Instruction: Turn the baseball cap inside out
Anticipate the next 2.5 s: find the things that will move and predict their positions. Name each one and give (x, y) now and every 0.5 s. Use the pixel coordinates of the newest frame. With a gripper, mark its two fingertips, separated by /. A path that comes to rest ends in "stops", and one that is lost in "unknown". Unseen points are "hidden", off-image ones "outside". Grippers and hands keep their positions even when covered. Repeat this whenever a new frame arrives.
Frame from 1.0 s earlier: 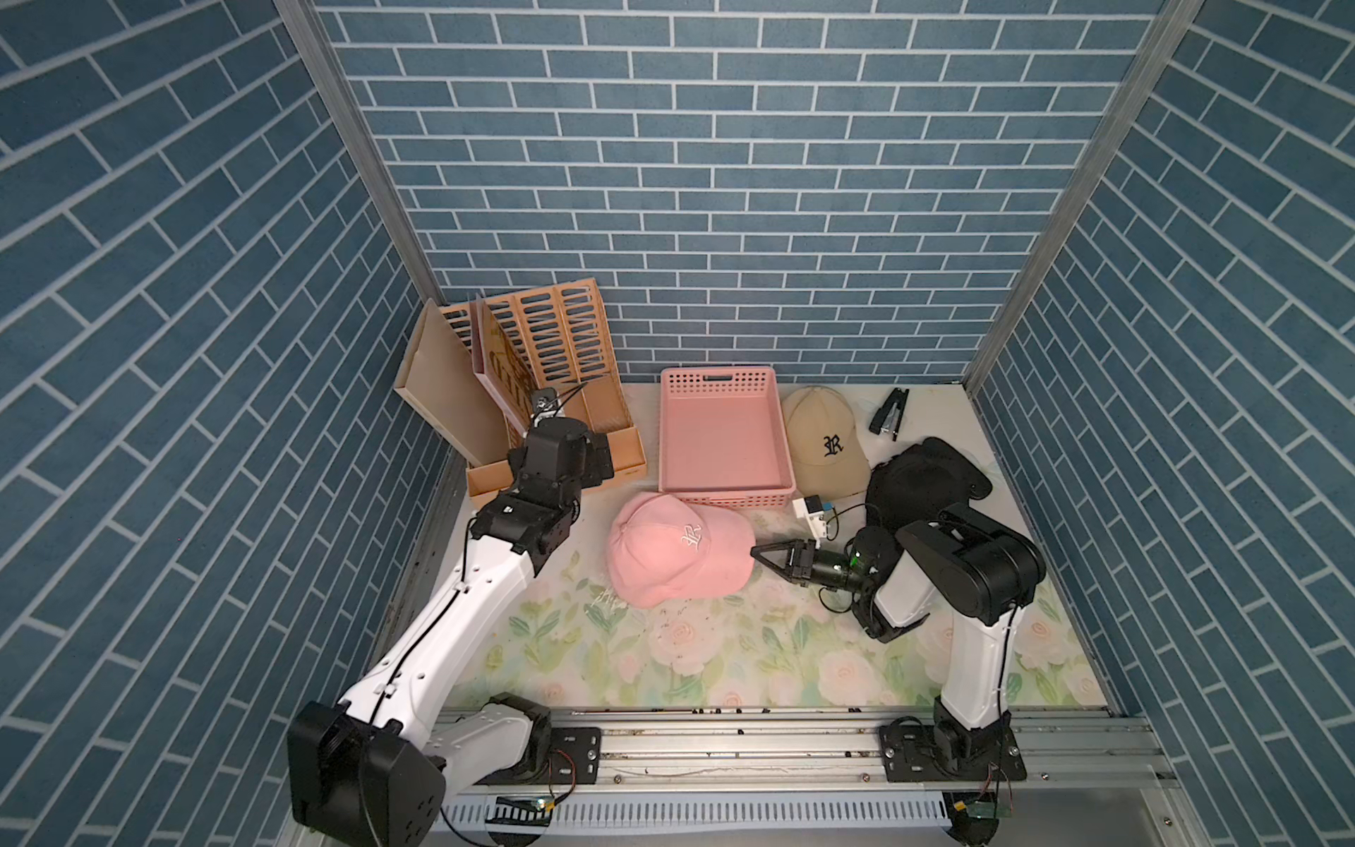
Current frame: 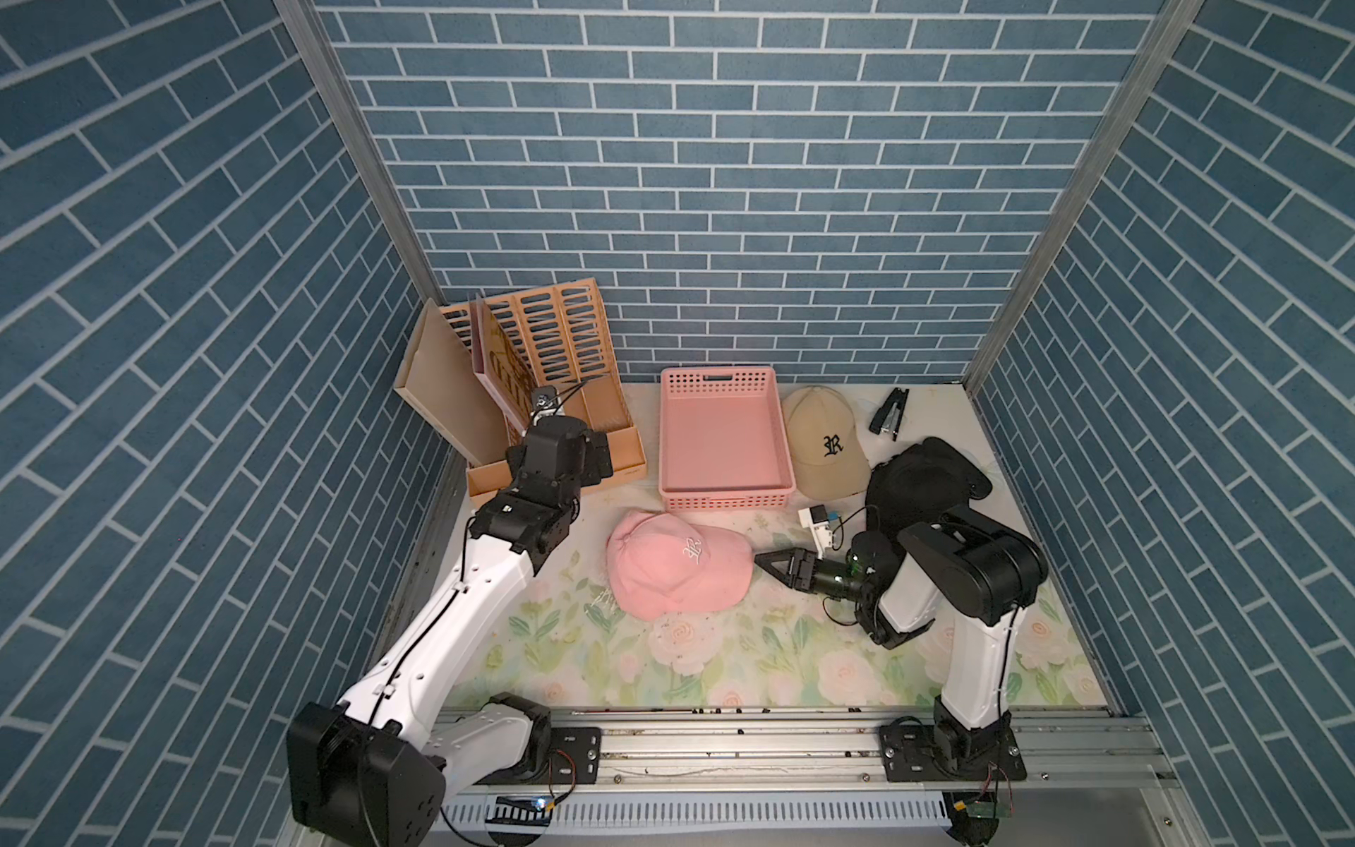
robot's left gripper: (535, 447)/(593, 437) (537, 441)/(598, 432) (508, 486)/(564, 470) (496, 506)/(551, 491) (497, 500)/(553, 485) (510, 500)/(565, 491)
robot's right gripper: (756, 559)/(764, 562) (771, 512)/(793, 509) (873, 489)/(910, 494) (886, 508)/(922, 512) (908, 503)/(945, 509) (900, 503)/(937, 504)

